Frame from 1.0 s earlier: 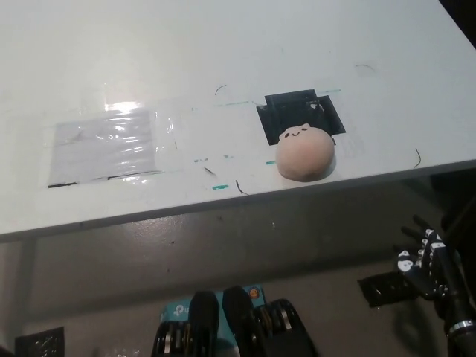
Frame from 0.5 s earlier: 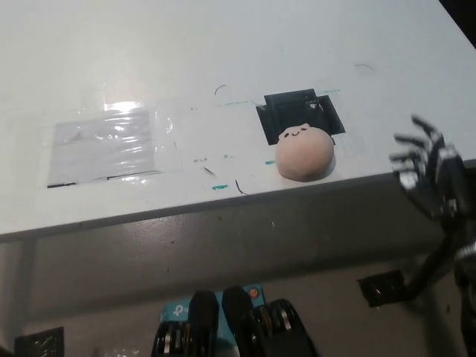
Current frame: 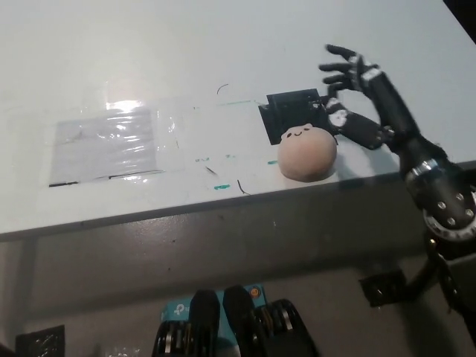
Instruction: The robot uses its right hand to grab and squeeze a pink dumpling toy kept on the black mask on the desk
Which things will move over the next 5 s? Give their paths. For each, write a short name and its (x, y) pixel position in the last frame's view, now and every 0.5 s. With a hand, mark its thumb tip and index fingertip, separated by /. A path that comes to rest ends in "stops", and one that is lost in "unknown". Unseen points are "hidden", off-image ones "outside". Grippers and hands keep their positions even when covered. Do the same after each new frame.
pink dumpling toy: (306, 152) (306, 152) (303, 152) (292, 147) (289, 150) (290, 150) (298, 120) (309, 80) (315, 94) (316, 126) (313, 140)
right robot hand: (323, 100)/(326, 47) (271, 152)/(262, 94) (288, 171)/(282, 115) (272, 158)/(262, 109) (267, 157)/(260, 112) (269, 156)/(263, 139) (272, 123)/(270, 110) (283, 76)/(284, 61) (287, 89)/(292, 76) (291, 126)/(301, 108) (288, 146)/(298, 111)

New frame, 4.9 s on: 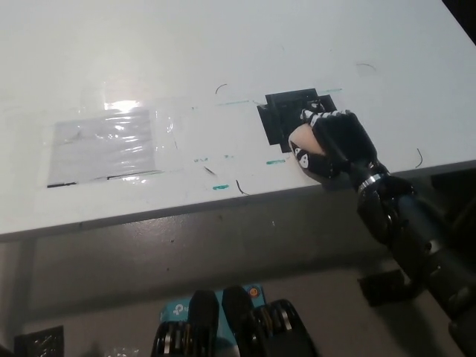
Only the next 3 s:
pink dumpling toy: (315, 141) (307, 134) (306, 133) (306, 130) stops
right robot hand: (291, 143)/(302, 114) (278, 160)/(281, 102) (271, 161)/(274, 97) (293, 148)/(295, 88) (362, 151)/(366, 102) (408, 230)/(416, 197) (402, 246)/(410, 217)

